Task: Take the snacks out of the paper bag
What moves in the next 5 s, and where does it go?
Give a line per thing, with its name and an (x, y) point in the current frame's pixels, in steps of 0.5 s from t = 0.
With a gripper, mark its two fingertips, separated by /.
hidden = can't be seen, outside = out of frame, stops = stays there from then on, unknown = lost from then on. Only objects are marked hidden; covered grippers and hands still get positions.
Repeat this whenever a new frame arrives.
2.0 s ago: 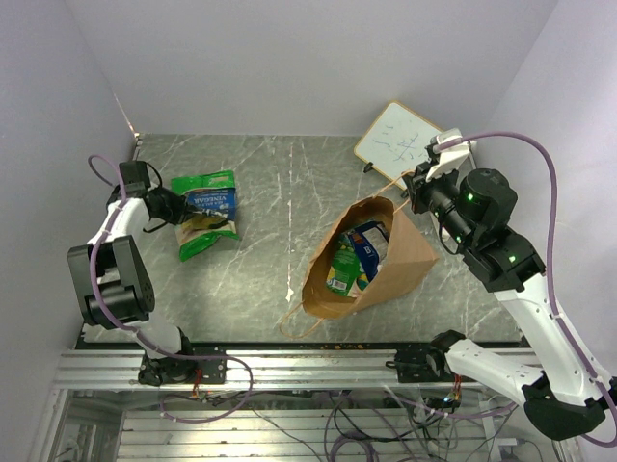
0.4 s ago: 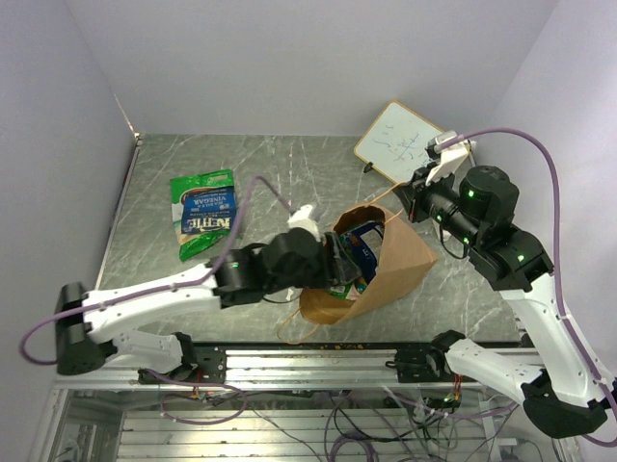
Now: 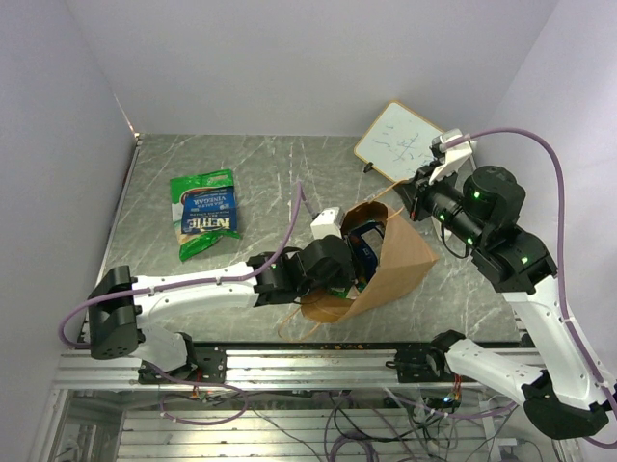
brown paper bag: (370, 264) (371, 259) (371, 255) (374, 249) (367, 252) (356, 254) (348, 255) (342, 255) stops
small blue crisp packet with green lettering: (365, 250) (368, 252) (370, 254) (376, 252) (366, 250) (357, 248) (353, 243) (346, 236) (316, 194) (268, 171) (226, 183)
green and yellow sweets packet: (346, 275) (350, 273) (355, 270) (357, 266) (350, 267) (337, 270) (323, 273) (314, 274) (313, 269) stops
robot's left gripper: (358, 269)/(362, 269) (369, 262)/(378, 263) (355, 245)/(381, 243) (357, 238)/(371, 235) (358, 241)/(358, 241) (352, 246)/(352, 246) (362, 225)/(362, 225) (343, 196)/(343, 196) (314, 168)/(314, 168) (268, 135)/(268, 135) (227, 143)/(227, 143)

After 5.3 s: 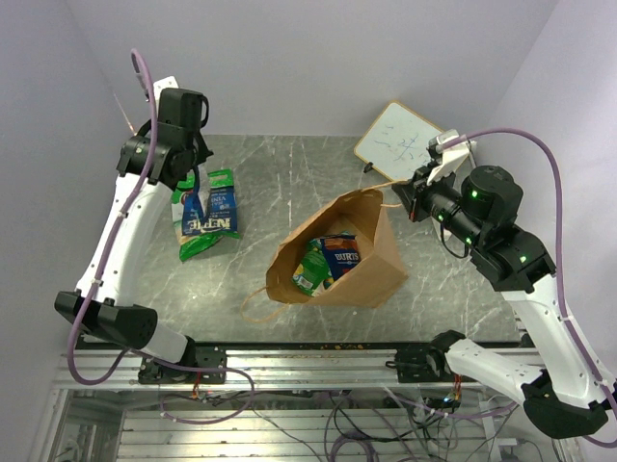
brown paper bag: (342, 255) (342, 255) (343, 254) (344, 251) (344, 251) (345, 251) (365, 260) (385, 269) (392, 279) stops
small blue crisp packet with green lettering: (197, 193) (191, 199) (193, 206) (196, 203) (192, 206) (187, 208) stops
green and yellow sweets packet: (313, 269) (313, 269) (314, 266) (314, 262) (314, 262) (316, 261) (342, 268) (368, 274) (375, 280) (363, 281) (363, 281)
blue Burts sweet chilli crisp packet: (341, 259) (341, 259) (343, 257) (345, 254) (345, 254) (346, 254) (363, 258) (381, 263) hidden hidden hidden
robot's left gripper: (194, 152)/(194, 152) (171, 163)/(171, 163) (205, 188)/(205, 188) (218, 186)/(218, 186) (223, 201)/(240, 198) (250, 216)/(272, 206) (287, 233)/(308, 223) (282, 243)/(302, 234) (276, 263)/(296, 254) (288, 260)/(308, 252) (322, 299)/(342, 298)
robot's right gripper: (394, 184)/(394, 184) (397, 186)/(397, 186) (398, 186)/(398, 186) (400, 187)/(400, 187) (402, 186)/(402, 186) (408, 184)/(409, 184) (434, 176)/(434, 176) (420, 160)/(420, 160) (363, 226)/(363, 226) (367, 225)/(367, 225) (364, 217)/(365, 217)

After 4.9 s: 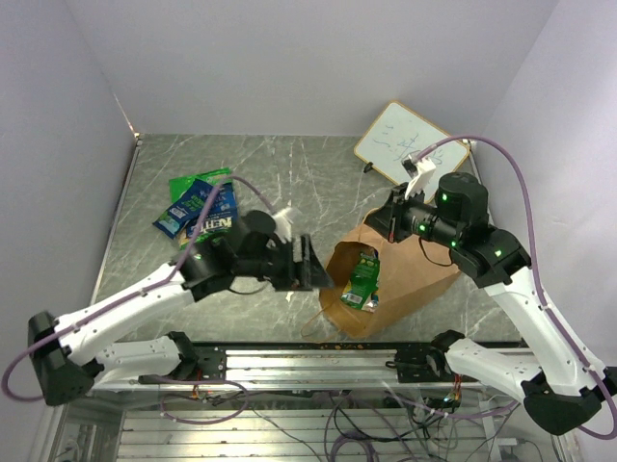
green and yellow sweets packet: (362, 282) (364, 279) (363, 276) (361, 273) (360, 275) (359, 277) (360, 278) (363, 282) (349, 269) (331, 253) (299, 221)
blue Burts sweet chilli crisp packet: hidden hidden (376, 255) hidden hidden hidden hidden hidden hidden (393, 258) (393, 258)
robot's left gripper: (312, 288)/(332, 285) (336, 287)/(350, 290) (351, 289)/(357, 292) (352, 289)/(357, 292) (354, 279)/(367, 286) (352, 265)/(377, 278) (349, 272)/(371, 284) (361, 283)/(361, 283) (362, 285)/(362, 285) (329, 271)/(329, 271) (279, 225)/(279, 225)
robot's right gripper: (364, 218)/(364, 218) (367, 211)/(367, 211) (363, 200)/(363, 200) (367, 196)/(367, 196) (371, 199)/(371, 199) (373, 202)/(373, 201) (374, 202)/(374, 202) (376, 201)/(376, 201) (382, 197)/(382, 197) (386, 194)/(386, 194) (387, 195)/(387, 195)

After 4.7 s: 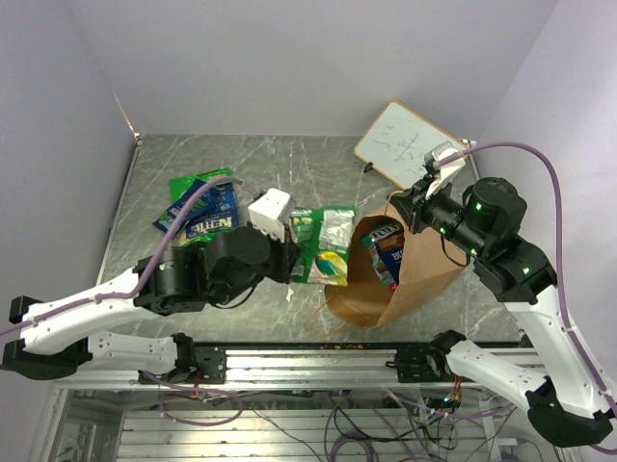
green and yellow sweets packet: (322, 245) (272, 195) (220, 188) (204, 199) (204, 203) stops
robot's left gripper: (304, 248)/(304, 248) (253, 197)/(253, 197) (202, 195)/(202, 195) (196, 202)/(196, 202) (194, 204)/(210, 195) (260, 254)/(276, 245) (305, 274)/(324, 270) (351, 271)/(374, 271) (368, 291)/(379, 292) (360, 279)/(372, 280) (383, 273)/(405, 274)

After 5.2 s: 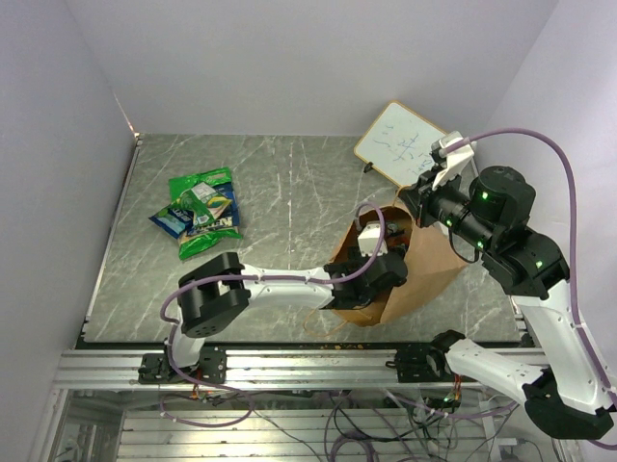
brown paper bag: (395, 266) (389, 261) (388, 261) (387, 262) (388, 270) (390, 272) (387, 273) (385, 278) (379, 290) stops
blue Burts sweet chilli crisp packet: (395, 256) hidden hidden (398, 272) (382, 261) (344, 238) (292, 209) (247, 199) (222, 207) (212, 202) (204, 198)
teal Fox's sweets packet: (390, 249) (381, 253) (377, 260) (380, 270) (377, 273) (375, 277) stops
small red snack packet: hidden hidden (388, 288) hidden hidden (400, 301) stops
robot's left gripper: (377, 270)/(408, 269) (386, 262)/(404, 259) (398, 258)/(398, 258) (398, 253)/(398, 253) (386, 248)/(386, 248) (349, 218)/(349, 218) (293, 184)/(293, 184) (246, 191)/(246, 191) (212, 189)/(212, 189) (198, 177)/(198, 177) (201, 191)/(201, 191)
robot's right gripper: (397, 190)/(397, 189) (398, 187)/(398, 187) (402, 185)/(402, 185) (417, 193)/(417, 193) (422, 192)/(422, 192) (424, 193)/(424, 193) (430, 199)/(430, 199) (426, 206)/(427, 206) (405, 207)/(405, 207) (407, 202)/(407, 202) (407, 199)/(407, 198)

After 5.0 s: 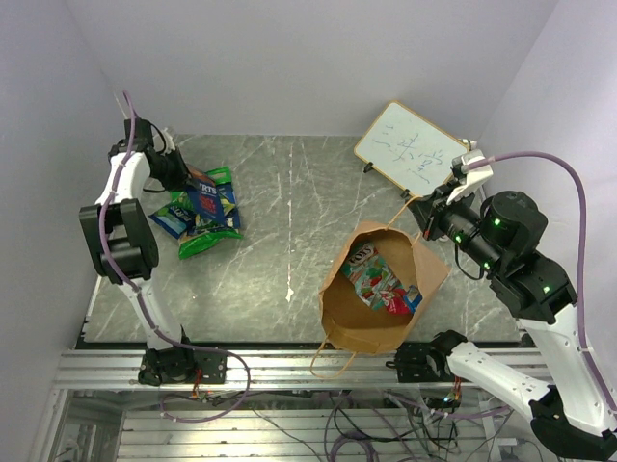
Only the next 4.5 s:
robot's left gripper: (201, 189)/(201, 189) (175, 199)/(196, 188) (215, 228)/(238, 217) (284, 256)/(306, 251) (338, 289)/(362, 297) (367, 287)/(392, 300) (344, 267)/(371, 281) (305, 255)/(333, 265) (362, 285)/(374, 292) (361, 287)/(379, 297)
robot's right gripper: (407, 199)/(407, 199) (404, 196)/(404, 196) (397, 198)/(397, 198) (394, 195)/(394, 195) (389, 190)/(389, 190) (391, 185)/(391, 185) (391, 185)/(392, 185) (389, 186)/(389, 186) stops

